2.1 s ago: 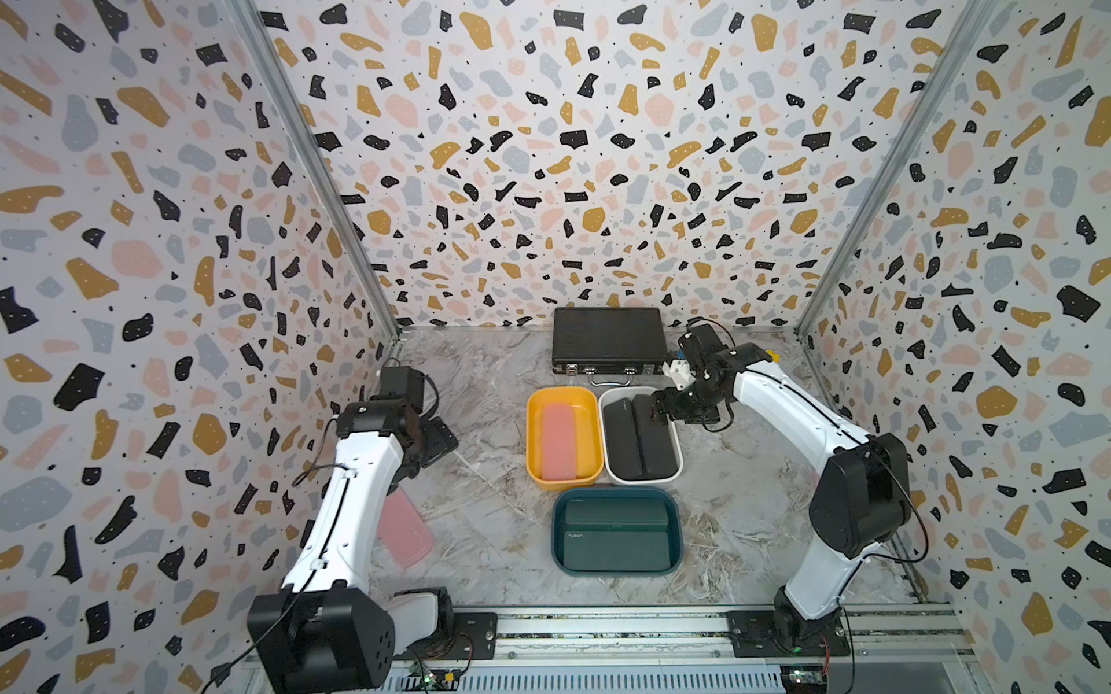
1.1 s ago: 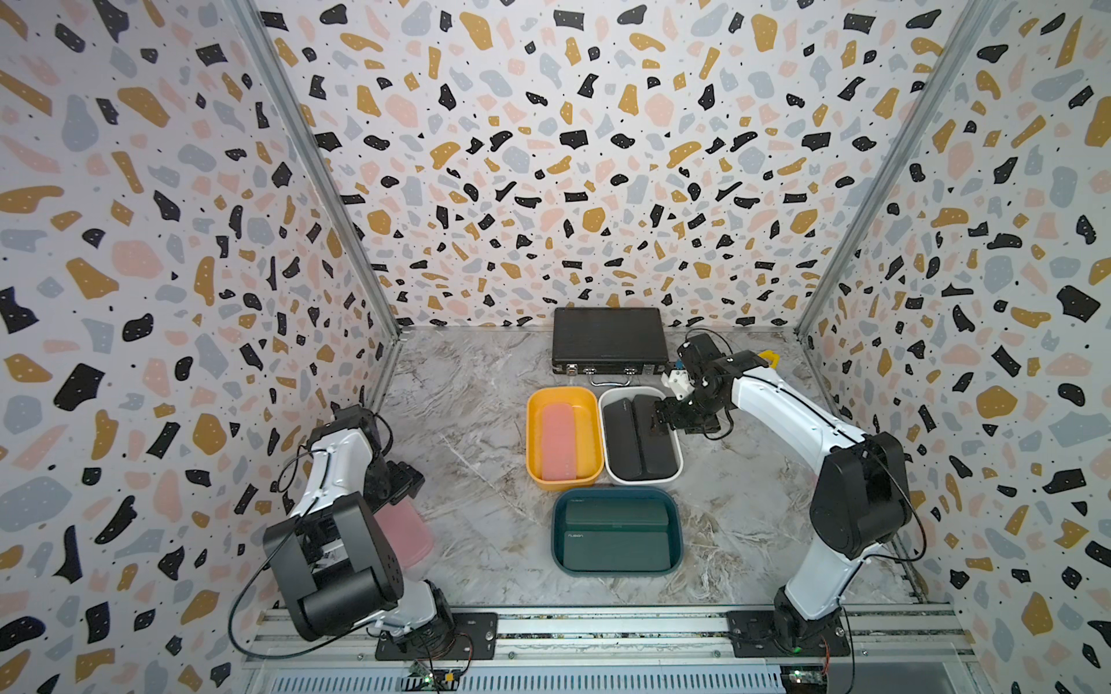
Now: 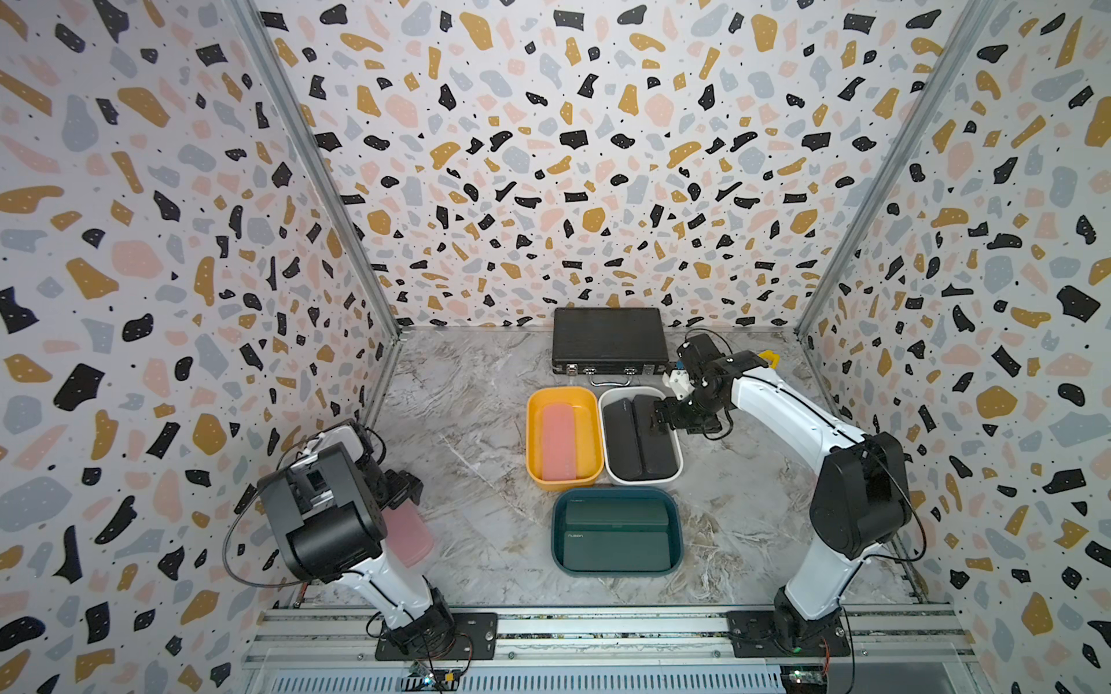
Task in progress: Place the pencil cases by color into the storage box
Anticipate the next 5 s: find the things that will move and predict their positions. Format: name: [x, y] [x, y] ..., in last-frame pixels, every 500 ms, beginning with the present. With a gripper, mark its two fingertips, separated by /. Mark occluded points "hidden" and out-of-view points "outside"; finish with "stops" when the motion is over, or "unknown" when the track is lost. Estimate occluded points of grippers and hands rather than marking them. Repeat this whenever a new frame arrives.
pink pencil case: [401, 526] [403, 524] [404, 521] [405, 512] [435, 482] [484, 453] [531, 425] [551, 427] [564, 433] stops
left gripper: [385, 512]/[420, 491] [387, 514]/[422, 491] [386, 514]/[421, 491] [384, 504]/[419, 482] [412, 474]/[454, 458] [456, 446]/[506, 435] [498, 420]/[555, 413] [523, 421]/[575, 414] [538, 428]/[588, 422] [543, 433]/[592, 428] [543, 436]/[593, 431]
right gripper: [656, 420]/[701, 430] [656, 420]/[701, 430] [656, 420]/[701, 430] [656, 420]/[701, 430] [663, 422]/[709, 431] [674, 426]/[723, 432] [684, 431]/[737, 434] [692, 438]/[744, 441] stops

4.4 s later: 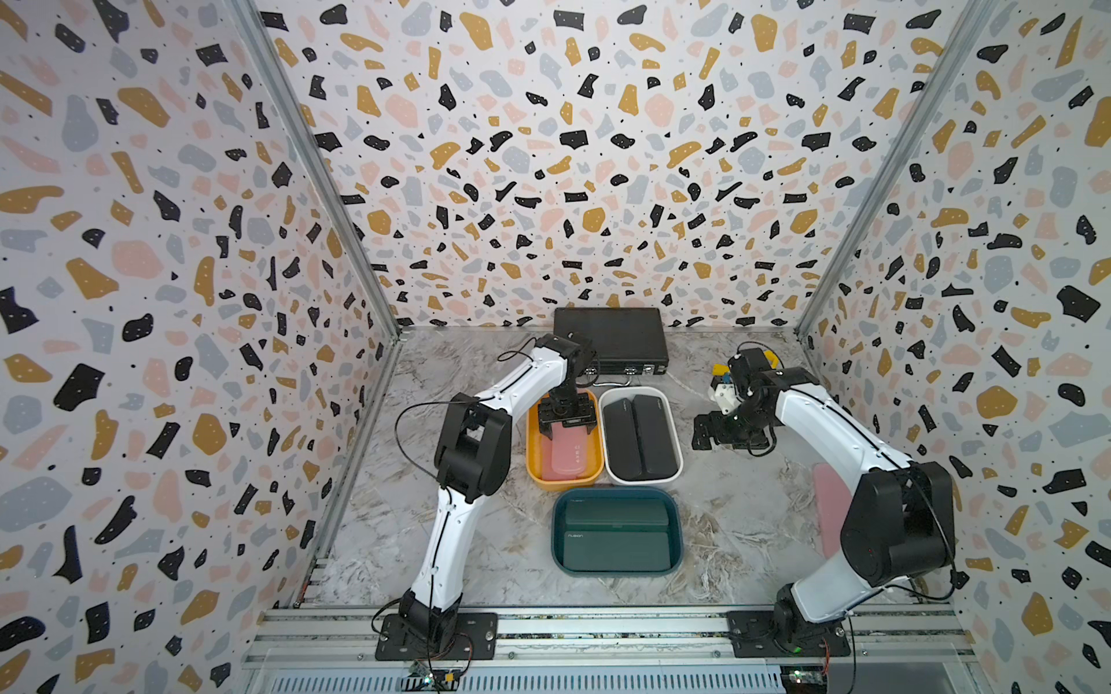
right gripper: [694, 446]/[748, 448] [694, 446]/[748, 448] [693, 446]/[747, 449] [693, 446]/[746, 449] [691, 448]/[745, 449] [689, 448]/[745, 451] [693, 448]/[749, 450] [704, 448]/[760, 450] [735, 452]/[793, 458] [766, 460]/[824, 475] [788, 465]/[843, 485]

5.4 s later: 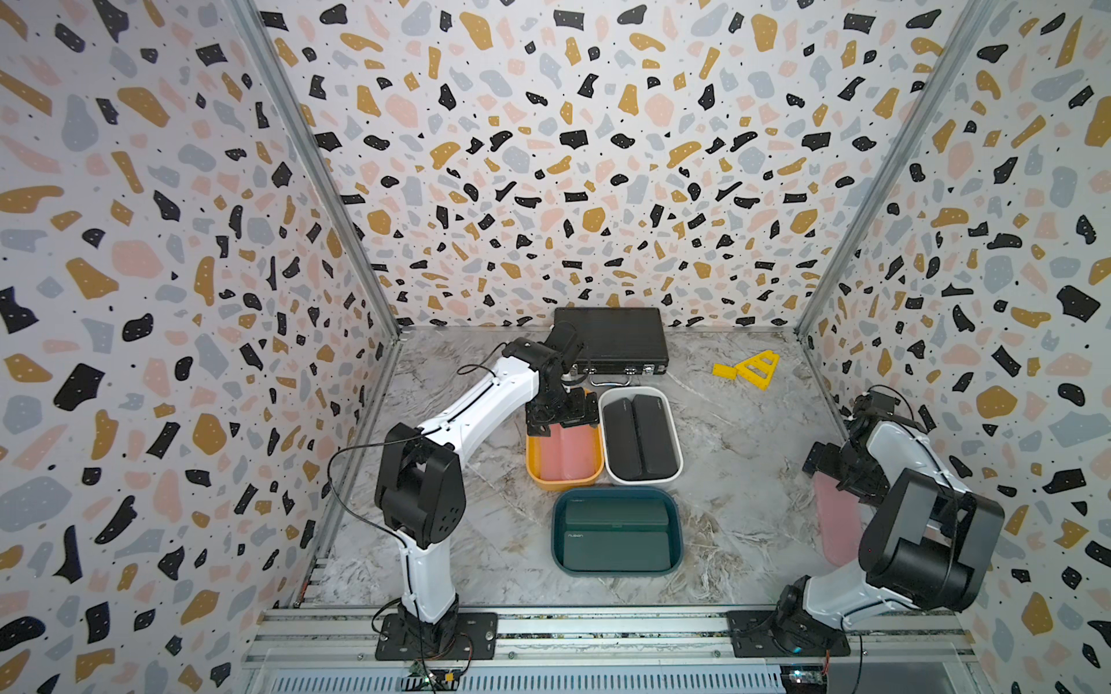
pink pencil case: [838, 514] [838, 514] [838, 514] [819, 505] [793, 493] [788, 488] [788, 488] [772, 467] [757, 447] [707, 429] [649, 420]
left gripper: [533, 432]/[595, 422] [532, 433]/[595, 423] [531, 435]/[595, 425] [531, 436]/[595, 426] [531, 437]/[595, 427] [531, 442]/[594, 432] [533, 448]/[595, 435] [530, 444]/[576, 432] [527, 440]/[556, 428] [503, 436]/[531, 424] [490, 435]/[518, 422]
right gripper: [805, 470]/[858, 493] [810, 476]/[862, 502] [809, 478]/[861, 506] [796, 472]/[846, 501] [774, 463]/[823, 493] [767, 465]/[819, 489] [769, 470]/[818, 488] [753, 450]/[802, 465] [737, 431]/[786, 442] [686, 423]/[737, 429] [629, 419]/[679, 420]

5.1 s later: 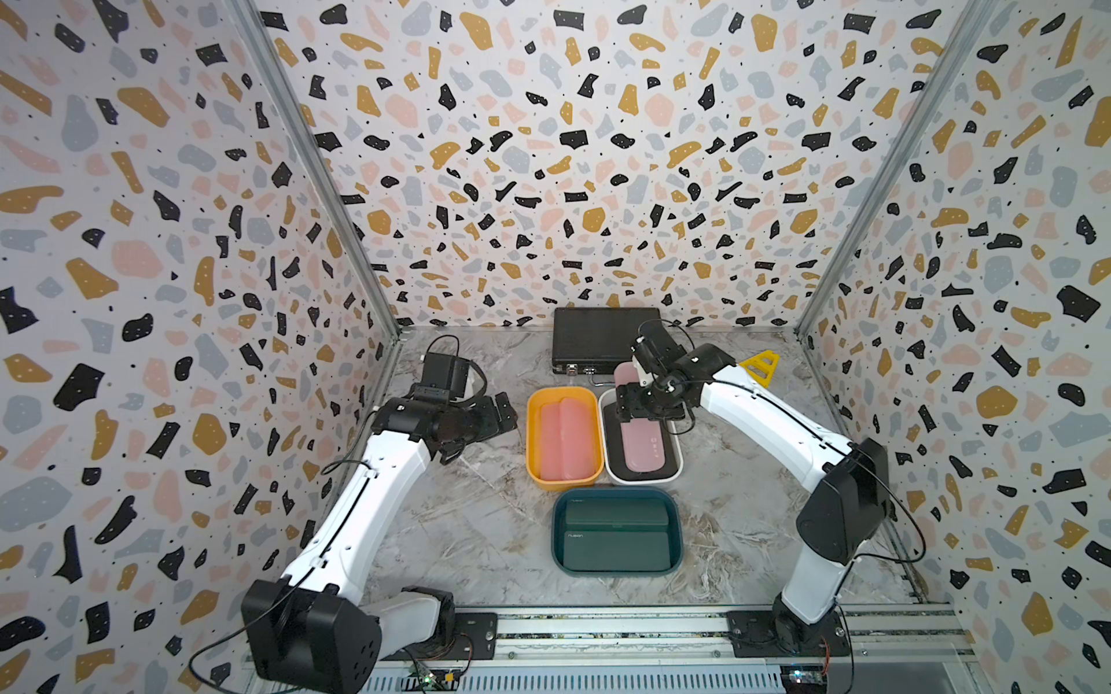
pink pencil case: [637, 418] [588, 417] [561, 420] [558, 426] [556, 431] [558, 433] [560, 435] [562, 437] [558, 438] stops
left gripper: [488, 435]/[516, 422] [477, 437]/[505, 424] [472, 441]/[500, 427] [470, 443]/[498, 429] [469, 444]/[497, 430] [469, 444]/[497, 430] [470, 444]/[498, 430] [470, 444]/[498, 430] [470, 444]/[498, 430] [470, 444]/[498, 430] [466, 434]/[493, 419]
right gripper: [618, 418]/[668, 418] [569, 418]/[618, 415] [543, 418]/[588, 415] [540, 421]/[585, 419] [536, 424]/[582, 422] [537, 426]/[584, 424] [538, 428]/[585, 426] [539, 432]/[586, 429] [539, 435]/[587, 431] [539, 437]/[587, 433] [563, 432]/[602, 426]

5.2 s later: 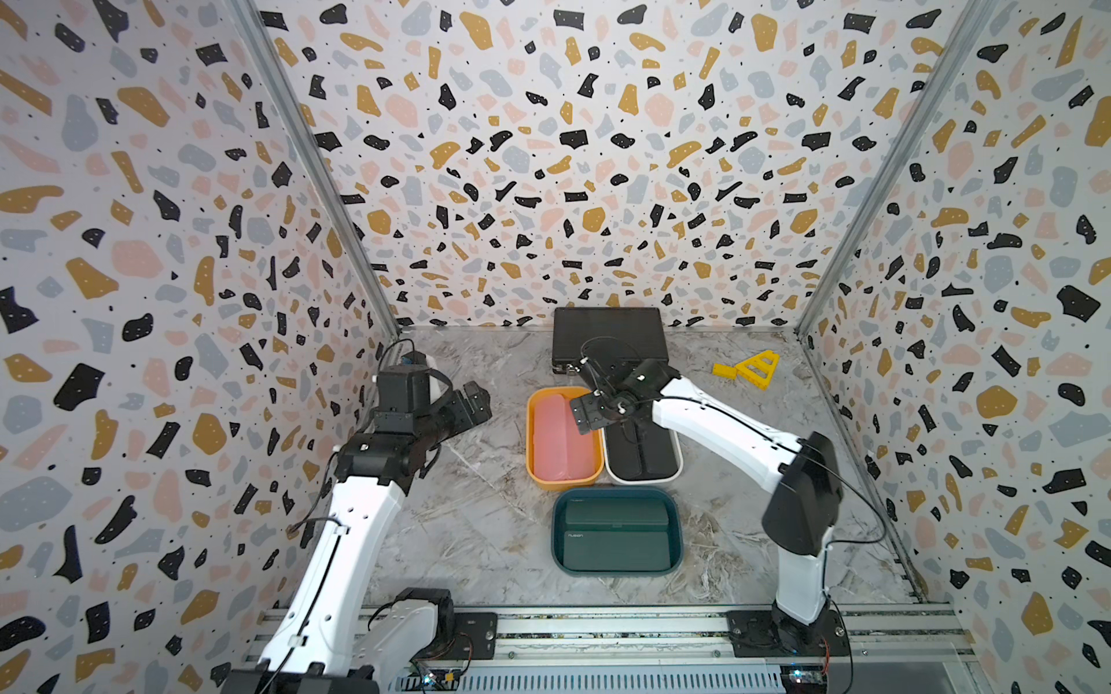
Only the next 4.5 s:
left gripper: [464, 427]/[490, 411] [446, 437]/[465, 423] [448, 458]/[465, 448] [455, 460]/[473, 451] [462, 462]/[480, 453] stops
right gripper: [578, 429]/[613, 422] [713, 427]/[724, 446] [743, 451]/[750, 472] [738, 447]/[745, 467] [733, 442]/[740, 462] [734, 448]/[741, 467] [739, 459]/[746, 479] [739, 458]/[746, 479] [734, 439]/[741, 460] [733, 441]/[739, 462]

